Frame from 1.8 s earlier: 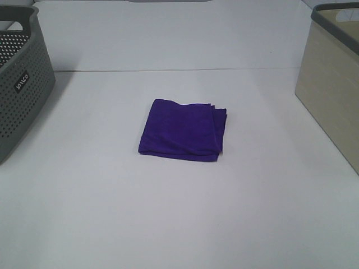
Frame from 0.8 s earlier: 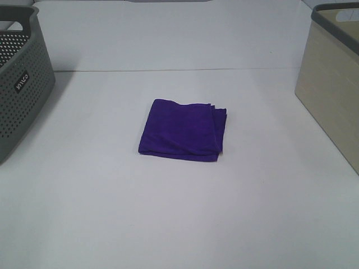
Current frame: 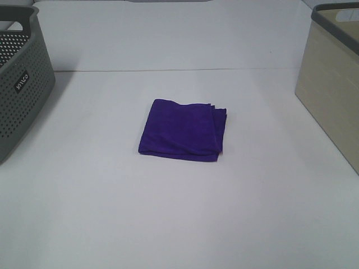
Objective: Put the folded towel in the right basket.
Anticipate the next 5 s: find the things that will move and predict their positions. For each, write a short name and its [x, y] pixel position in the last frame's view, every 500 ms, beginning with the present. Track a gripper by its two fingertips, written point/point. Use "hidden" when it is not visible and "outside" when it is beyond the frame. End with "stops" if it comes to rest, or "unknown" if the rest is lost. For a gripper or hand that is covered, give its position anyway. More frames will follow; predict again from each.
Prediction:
folded purple towel: [183, 130] [183, 130] [183, 130] [183, 130] [183, 130] [183, 130] [181, 130] [166, 129] [151, 128] [199, 69] [246, 9]
black robot gripper: outside outside outside outside [280, 64]/[333, 92] [208, 104]/[250, 123] [199, 120]/[234, 137] [184, 130]/[204, 140] [168, 140]/[174, 142] outside outside

